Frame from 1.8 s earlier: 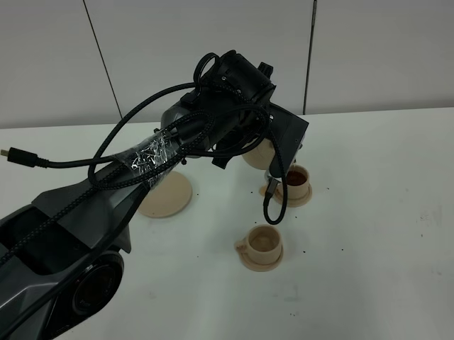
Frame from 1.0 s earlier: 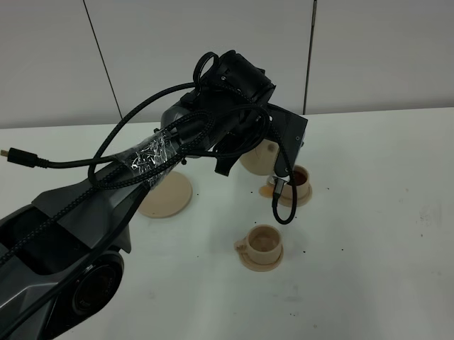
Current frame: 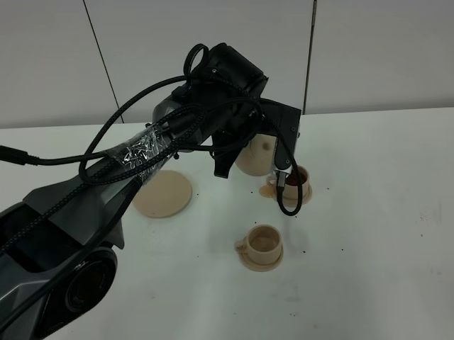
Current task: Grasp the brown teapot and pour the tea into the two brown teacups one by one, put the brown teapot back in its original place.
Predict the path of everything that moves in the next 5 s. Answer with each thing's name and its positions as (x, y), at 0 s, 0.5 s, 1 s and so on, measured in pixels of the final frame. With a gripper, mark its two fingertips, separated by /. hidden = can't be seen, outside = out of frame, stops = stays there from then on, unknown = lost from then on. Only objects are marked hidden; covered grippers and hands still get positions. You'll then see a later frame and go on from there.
brown teapot: (258, 153) (264, 154) (267, 151) (264, 142) (257, 142) (254, 147) (259, 147) (264, 147) (270, 143) (265, 153) (241, 182)
black robot gripper: (236, 145)/(237, 138) (241, 147)/(241, 139) (243, 148)/(242, 141) (240, 144)/(237, 137) (233, 147)/(229, 140) (229, 152)/(226, 144) (233, 152)/(230, 144) (238, 152)/(234, 144) (242, 146)/(239, 139) (236, 155)/(233, 148) (212, 183)/(209, 175)

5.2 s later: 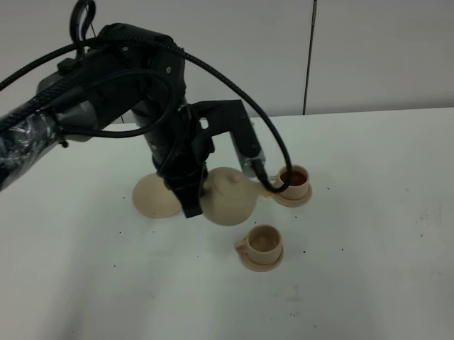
brown teapot: (228, 196) (214, 208) (222, 207) (227, 207) (222, 201) (217, 195) (216, 194) (229, 196) (228, 197) stops
black robot gripper: (199, 195)/(196, 188) (184, 207)/(182, 199) (193, 206)/(191, 199) (198, 206)/(196, 198) (193, 199)/(192, 191) (189, 193)/(188, 185) (187, 191)/(187, 183) (199, 191)/(200, 183) stops

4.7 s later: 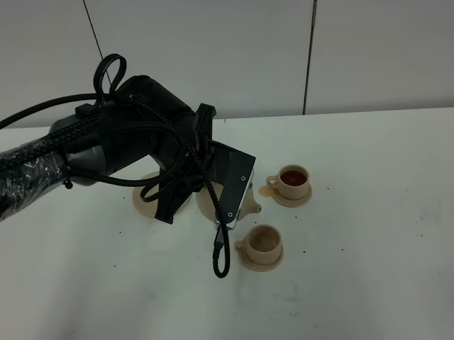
brown teapot: (225, 197) (225, 198) (226, 196) (229, 196) (229, 197) (229, 197) (230, 194) (234, 193) (236, 196) stops
black robot gripper: (196, 189)/(200, 181) (196, 188)/(201, 181) (197, 186)/(202, 180) (201, 186)/(206, 179) (201, 186)/(207, 180) (202, 185)/(208, 180) (203, 183)/(209, 177) (208, 183)/(214, 178) (210, 186)/(216, 180) stops

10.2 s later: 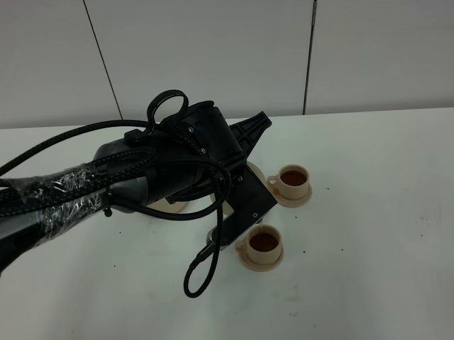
brown teapot: (238, 191) (245, 192) (245, 193) (245, 193) (245, 194) (244, 195) (241, 198) (239, 201) (239, 204) (246, 202) (256, 201)
black robot gripper: (214, 181)/(221, 176) (220, 183)/(227, 178) (221, 184)/(228, 179) (221, 184)/(228, 179) (220, 184)/(227, 179) (219, 186)/(226, 180) (217, 188)/(223, 182) (214, 191)/(220, 185) (214, 195)/(218, 188) (220, 195)/(222, 188) (229, 196)/(229, 189)

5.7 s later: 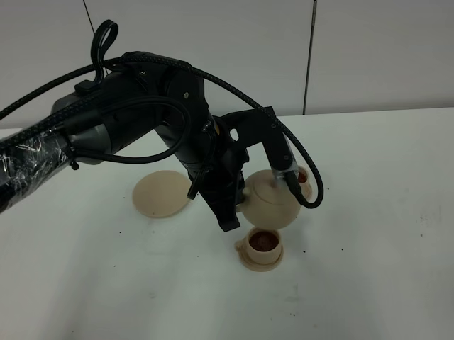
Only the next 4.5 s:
brown teapot: (270, 199) (258, 198) (246, 197) (220, 180) (195, 185) (169, 180) (150, 173) (158, 177) (158, 180) (156, 183)
black robot gripper: (240, 198)/(238, 191) (229, 197)/(226, 190) (218, 196)/(215, 189) (193, 181)/(190, 174) (170, 187)/(167, 180) (145, 185)/(142, 178) (126, 181)/(122, 174) (134, 184)/(130, 178) (134, 188)/(130, 181) (132, 191)/(128, 184)

